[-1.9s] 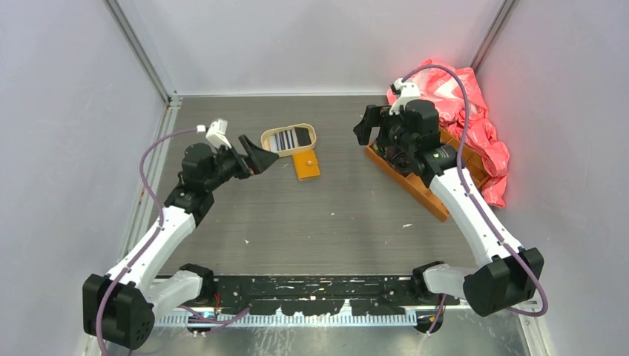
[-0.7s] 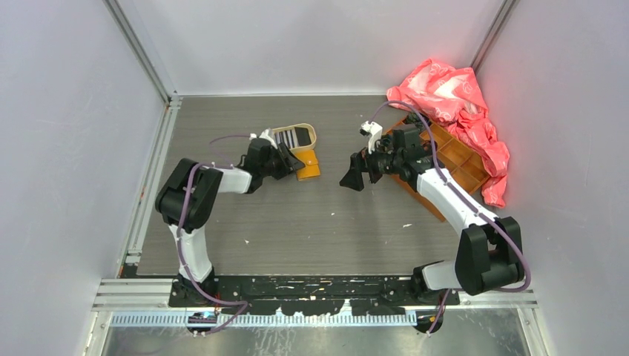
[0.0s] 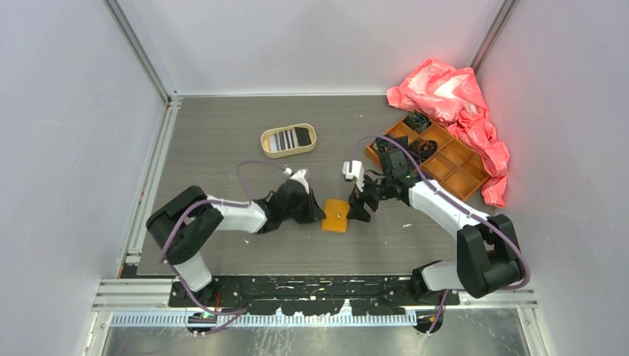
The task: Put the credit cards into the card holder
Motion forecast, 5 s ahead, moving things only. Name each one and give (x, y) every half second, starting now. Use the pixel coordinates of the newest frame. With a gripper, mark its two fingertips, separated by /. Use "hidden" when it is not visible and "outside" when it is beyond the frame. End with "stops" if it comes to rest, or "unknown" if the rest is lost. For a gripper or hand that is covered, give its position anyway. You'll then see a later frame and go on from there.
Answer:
robot's left gripper: (322, 215)/(323, 215) (320, 223)/(321, 223) (321, 223)/(322, 223) (321, 224)/(322, 223) (315, 220)/(317, 220) (303, 218)/(320, 215) (311, 220)/(328, 222) (319, 216)/(322, 217) (307, 218)/(308, 218) stops
robot's right gripper: (346, 216)/(350, 197) (342, 230)/(342, 213) (339, 227)/(339, 213) (334, 221)/(334, 219) (344, 210)/(344, 210) (338, 203)/(338, 203) (336, 202)/(336, 202) (336, 201)/(336, 201) (355, 200)/(356, 198) (343, 201)/(346, 195) (343, 201)/(344, 200)

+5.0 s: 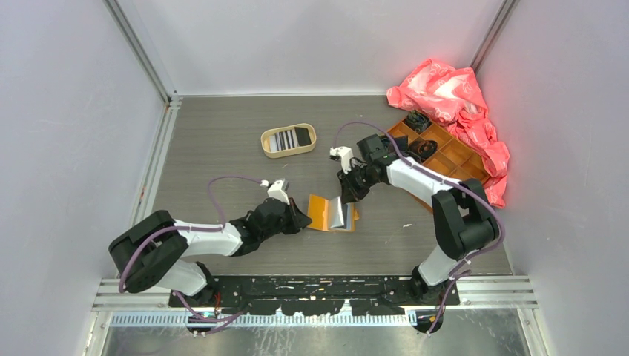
robot's left gripper: (309, 220)/(310, 219) (308, 219)/(315, 218) (317, 213)/(320, 213) (320, 222)/(322, 223) (316, 225)/(319, 225) (317, 225)/(319, 225) (317, 225)/(319, 225) (320, 229)/(322, 229) (322, 229)/(324, 229) (321, 229)/(325, 230) (313, 229)/(318, 229)
robot's right gripper: (342, 201)/(343, 201) (324, 210)/(325, 210) (322, 213)/(323, 212) (329, 212)/(330, 211) (340, 210)/(342, 208) (344, 213)/(348, 210) (345, 215)/(352, 211) (339, 215)/(345, 213) (334, 209)/(338, 209) (328, 208)/(331, 209) (317, 211)/(321, 214)

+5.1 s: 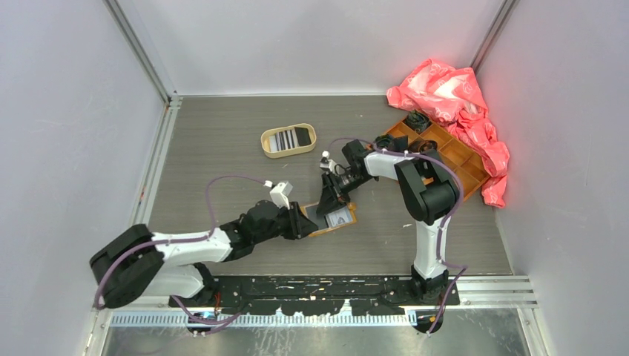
robot's left gripper: (312, 226)/(317, 226) (316, 223)/(320, 224) (319, 224)/(324, 224) (322, 221)/(327, 221) (323, 220)/(327, 220) (323, 220)/(327, 220) (323, 220)/(327, 220) (322, 220)/(328, 220) (315, 222)/(324, 222) (310, 221)/(320, 222) (288, 224)/(298, 224)
robot's right gripper: (318, 212)/(321, 214) (334, 208)/(338, 207) (341, 211)/(346, 210) (339, 211)/(344, 210) (341, 208)/(346, 207) (341, 211)/(345, 210) (338, 211)/(342, 211) (330, 210)/(333, 210) (323, 208)/(325, 210) (312, 211)/(314, 213) (308, 218)/(311, 220)

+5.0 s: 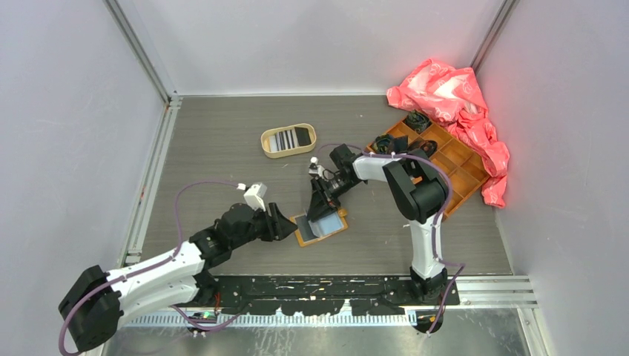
robot's left gripper: (286, 225)/(296, 225) (282, 231)/(292, 231) (279, 224)/(294, 223) (266, 169)/(281, 161) (266, 139)/(281, 131) (271, 145)/(286, 137) (277, 144)/(292, 135) (286, 140)/(295, 132) (292, 143)/(303, 133) (294, 143)/(303, 135) (289, 143)/(297, 136)
robot's right gripper: (307, 219)/(311, 221) (304, 229)/(309, 229) (322, 204)/(324, 202) (319, 162)/(329, 147) (323, 163)/(334, 156) (326, 162)/(336, 159) stops

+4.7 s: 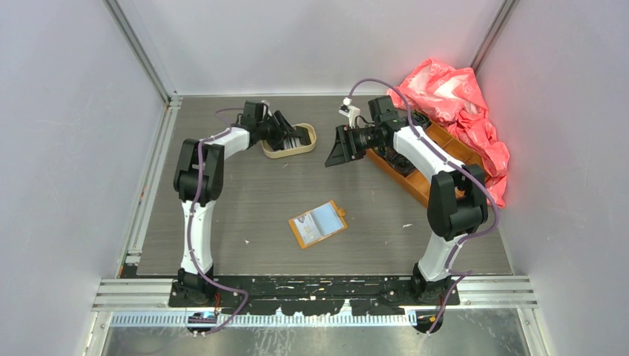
black credit card: (280, 142) (280, 142) (280, 142) (278, 141) (275, 141) (270, 134) (288, 174) (302, 194) (305, 197) (306, 201) (308, 208)
robot's left gripper: (292, 144)/(301, 136) (286, 142)/(293, 135) (284, 144)/(290, 137) (280, 142)/(285, 137) (279, 142)/(279, 142) (273, 136)/(273, 135) (290, 168)/(291, 168) (307, 196)/(308, 197) (309, 192)/(310, 193) (288, 184)/(297, 197) (295, 203)/(303, 211)
robot's right gripper: (326, 165)/(334, 162) (326, 165)/(335, 162) (326, 165)/(335, 162) (326, 165)/(335, 163) (326, 165)/(334, 163) (326, 165)/(334, 162) (329, 186)/(332, 177) (316, 212)/(315, 199) (309, 205)/(309, 205) (313, 213)/(313, 213) (315, 219)/(315, 219)

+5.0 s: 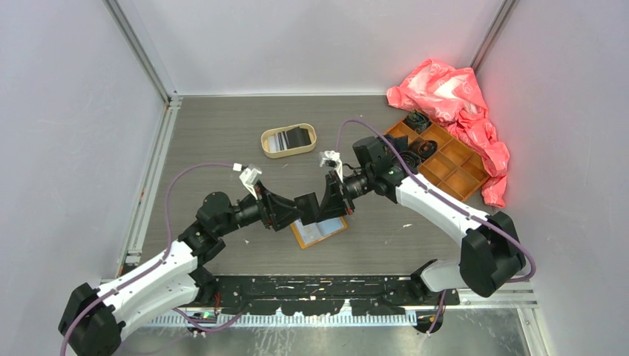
black credit card: (308, 208) (308, 212) (306, 219) (303, 224) (305, 225) (309, 224) (311, 223) (311, 225) (310, 229) stops
robot's left gripper: (296, 203)/(304, 211) (303, 205)/(305, 209) (302, 207)/(302, 208) (296, 219)/(297, 219) (300, 219)/(300, 218) (305, 218)/(305, 218) (307, 216)/(307, 215) (304, 220)/(305, 220) (305, 224)/(305, 223) stops
robot's right gripper: (315, 219)/(315, 219) (315, 222)/(315, 222) (321, 223)/(319, 211) (346, 232)/(340, 209) (347, 228)/(342, 206) (348, 229)/(344, 210) (347, 227)/(344, 211) (347, 228)/(343, 215) (345, 231)/(342, 219) stops

